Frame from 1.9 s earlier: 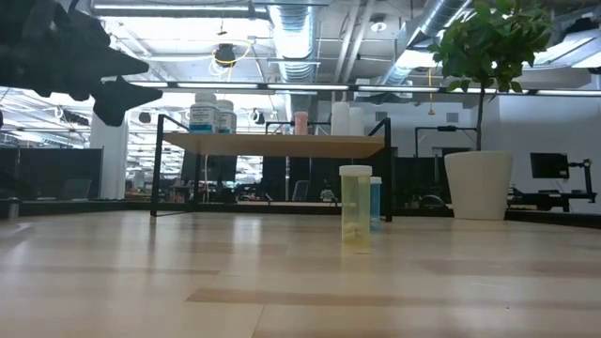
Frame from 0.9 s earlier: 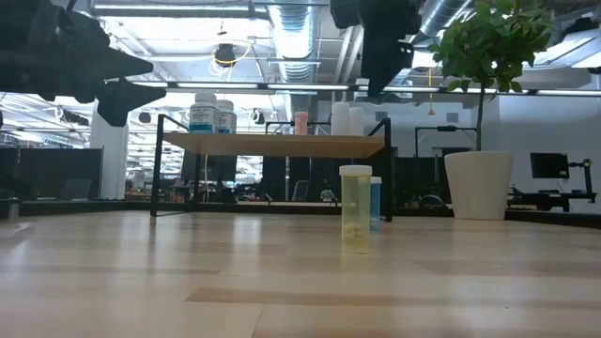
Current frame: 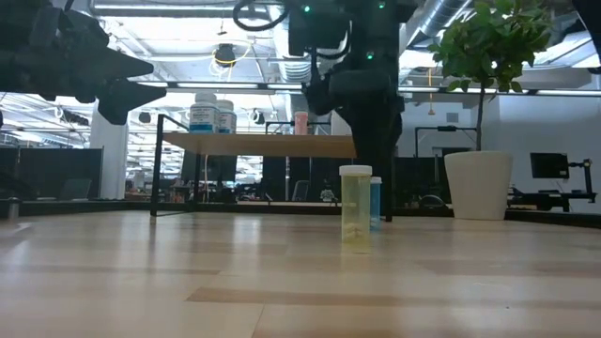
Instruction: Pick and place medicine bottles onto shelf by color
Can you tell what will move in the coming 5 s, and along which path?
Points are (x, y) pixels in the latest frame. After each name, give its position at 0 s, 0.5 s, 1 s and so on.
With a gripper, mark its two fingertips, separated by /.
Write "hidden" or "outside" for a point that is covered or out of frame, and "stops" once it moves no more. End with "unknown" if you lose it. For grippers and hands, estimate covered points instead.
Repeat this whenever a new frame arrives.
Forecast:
blue pill bottle: (374, 199) (374, 199) (377, 200) (328, 131) (291, 79) (297, 92) (303, 105) (310, 112) (313, 116) stops
robot's right gripper: (372, 181)/(380, 183) (373, 198)/(381, 196) (383, 195)/(385, 194) (311, 94)/(314, 99) (290, 70)/(294, 74) (304, 104)/(306, 107) (307, 106)/(308, 107) (311, 108)/(312, 109) (314, 114)/(314, 115) (310, 113)/(311, 115) (308, 104)/(310, 107)

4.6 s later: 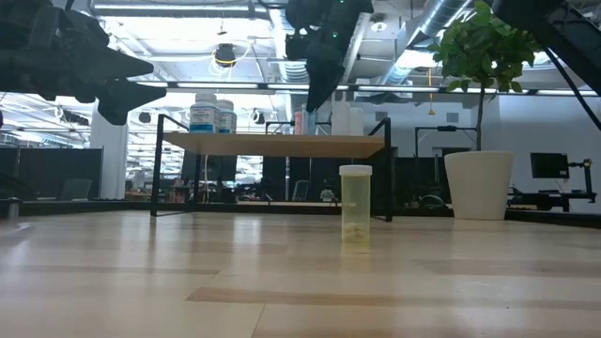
yellow pill bottle: (356, 204) (356, 204) (356, 204) (356, 204) (356, 204) (356, 204) (356, 204) (356, 204) (355, 203) (355, 203) (340, 161)
robot's left gripper: (163, 93)/(151, 72) (163, 93)/(151, 71) (163, 93)/(151, 71) (163, 93)/(151, 72) (162, 60)/(146, 27) (215, 24)/outside (273, 114)/(265, 89) (362, 148)/(370, 133) (358, 185)/(370, 182) (358, 186)/(367, 184) (365, 110)/(369, 103)
robot's right gripper: (308, 112)/(310, 114) (308, 98)/(311, 101) (344, 55)/(346, 65) (381, 52)/(374, 66) (431, 9)/(424, 29) outside outside outside outside stops

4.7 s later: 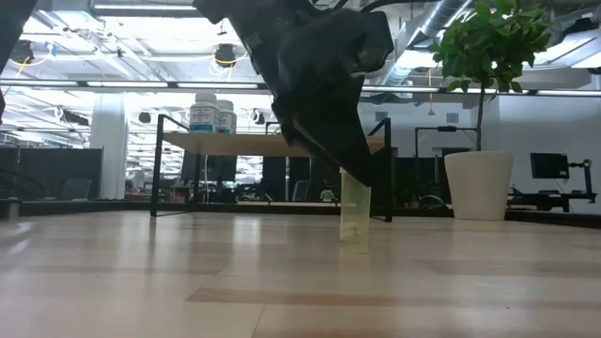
yellow pill bottle: (355, 203) (330, 132) (305, 62) (281, 64) (271, 86) (275, 103) (280, 115) (283, 122) stops
robot's left gripper: (360, 184)/(364, 182) (358, 63)/(360, 55) (316, 39)/(315, 34) (277, 61)/(276, 57) (271, 73)/(270, 68) (286, 112)/(286, 110) (286, 118)/(285, 117) stops

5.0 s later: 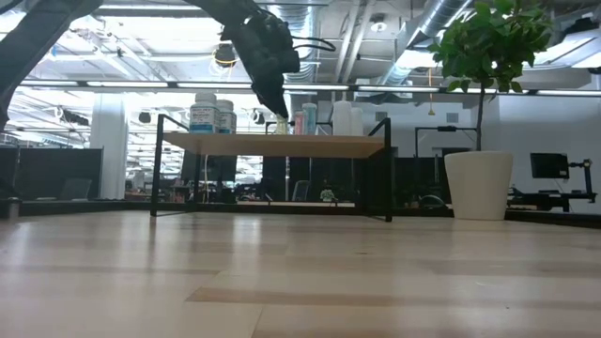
robot's left gripper: (286, 119)/(285, 116) (285, 120)/(285, 116) (283, 121)/(283, 117) (282, 103)/(281, 93) (258, 93)/(257, 75) (217, 45)/(216, 20) (171, 55)/(170, 32) (197, 71)/(198, 46) (198, 71)/(200, 47) (198, 71)/(199, 47) (252, 62)/(252, 41)
robot's right gripper: outside outside outside outside outside (338, 29)/(342, 35) (316, 83)/(321, 85) (319, 83)/(323, 85) (321, 103)/(324, 104) (316, 98)/(321, 100) (337, 11)/(344, 23)

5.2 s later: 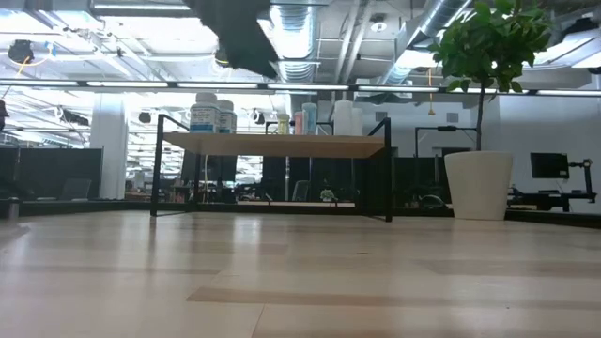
blue pill bottle: (309, 119) (309, 119) (309, 119) (309, 119) (309, 119) (310, 119) (307, 115) (286, 106) (283, 111) (284, 118) (284, 120)
robot's left gripper: (274, 75)/(274, 60) (309, 79)/(311, 73) (313, 105)/(314, 102) (310, 110)/(311, 108) (310, 120)/(311, 119) (312, 119)/(313, 118) (308, 120)/(309, 119) (288, 100)/(288, 98) (279, 110)/(279, 108) (283, 117)/(283, 115) (284, 119)/(284, 118)
robot's right gripper: outside/(373, 1) outside outside outside outside outside outside outside stops

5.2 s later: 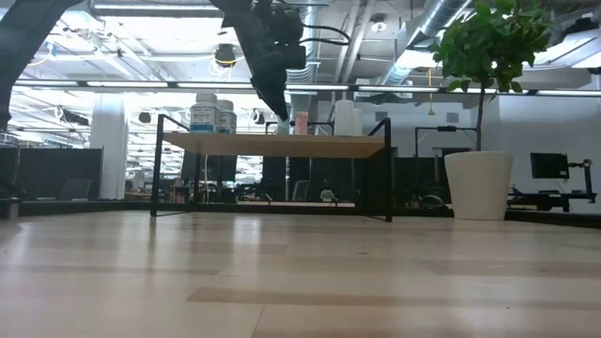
robot's left gripper: (284, 119)/(284, 118) (282, 121)/(283, 118) (276, 123)/(277, 119) (253, 106)/(254, 102) (239, 63)/(243, 54) (193, 45)/(197, 33) (168, 61)/(173, 51) (173, 60)/(179, 50) (174, 60)/(180, 50) (186, 59)/(191, 47) (248, 93)/(252, 94)
robot's right gripper: outside outside outside outside outside/(395, 5) (373, 53)/(376, 59) (353, 96)/(354, 96) (342, 105)/(342, 105) (340, 116)/(341, 116) (330, 55)/(331, 55) outside

